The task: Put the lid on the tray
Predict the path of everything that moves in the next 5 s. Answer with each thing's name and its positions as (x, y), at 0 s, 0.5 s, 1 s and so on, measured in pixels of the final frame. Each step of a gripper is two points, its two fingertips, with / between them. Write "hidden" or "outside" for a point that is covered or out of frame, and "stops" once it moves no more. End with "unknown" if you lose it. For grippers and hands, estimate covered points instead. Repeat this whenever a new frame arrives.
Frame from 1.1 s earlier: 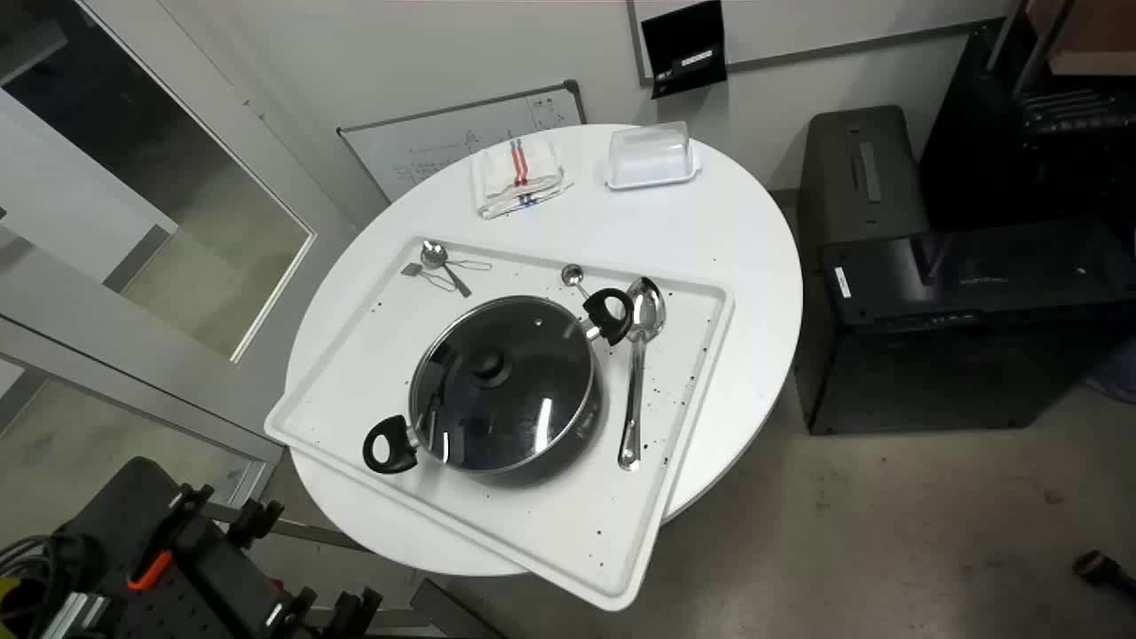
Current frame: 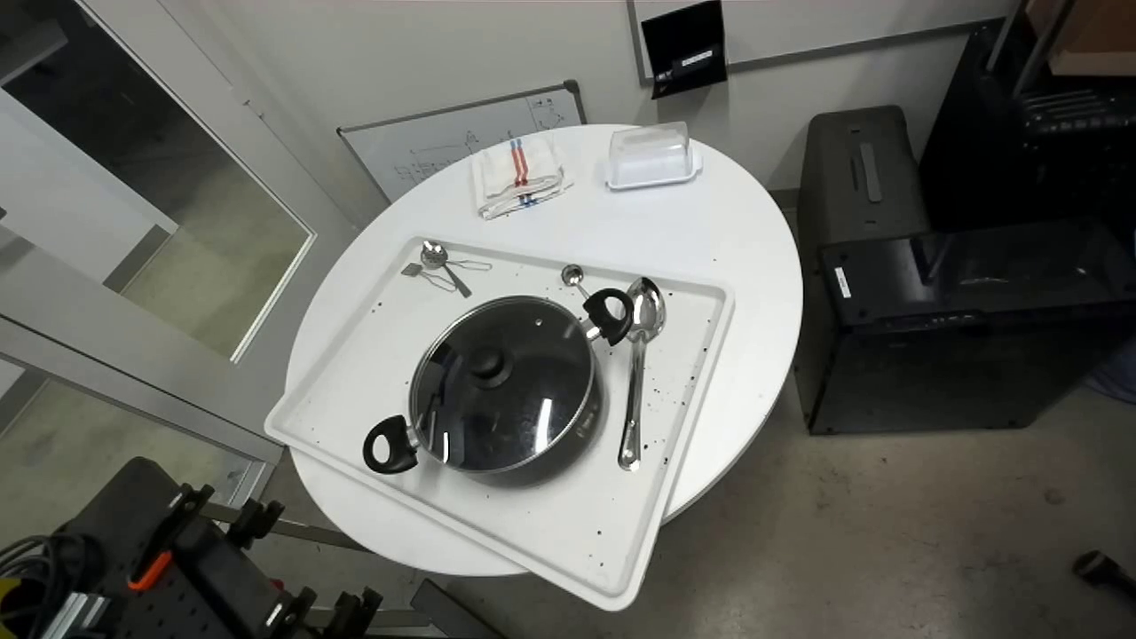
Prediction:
gripper: outside (78, 250)/(91, 208) (230, 250)/(229, 205) (360, 284)/(352, 233) (432, 323)/(424, 268) (470, 357)/(466, 299) (481, 388)/(480, 331) (486, 397)/(484, 341) (487, 397)/(484, 346) (492, 383)/(490, 355) (492, 383)/(490, 354)

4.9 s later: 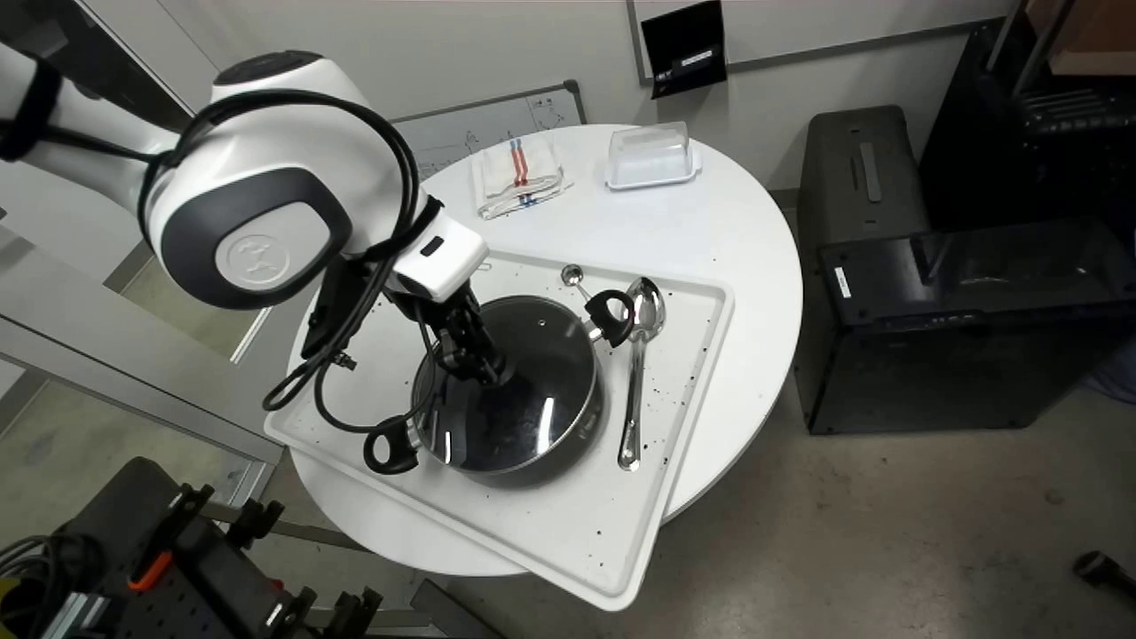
glass lid with black knob: (504, 383) (497, 370) (470, 346) (434, 333) (394, 329) (369, 328) (353, 341) (371, 352) (390, 360) (407, 365) (413, 364)
gripper: (492, 383)/(490, 354) (485, 369)/(483, 340) (461, 338)/(456, 312) (421, 321)/(414, 301) (381, 317)/(372, 303) (356, 316)/(345, 307) (342, 328)/(330, 320) (364, 338)/(350, 330) (388, 349)/(373, 342) (407, 354)/(390, 347) (415, 352)/(395, 346)

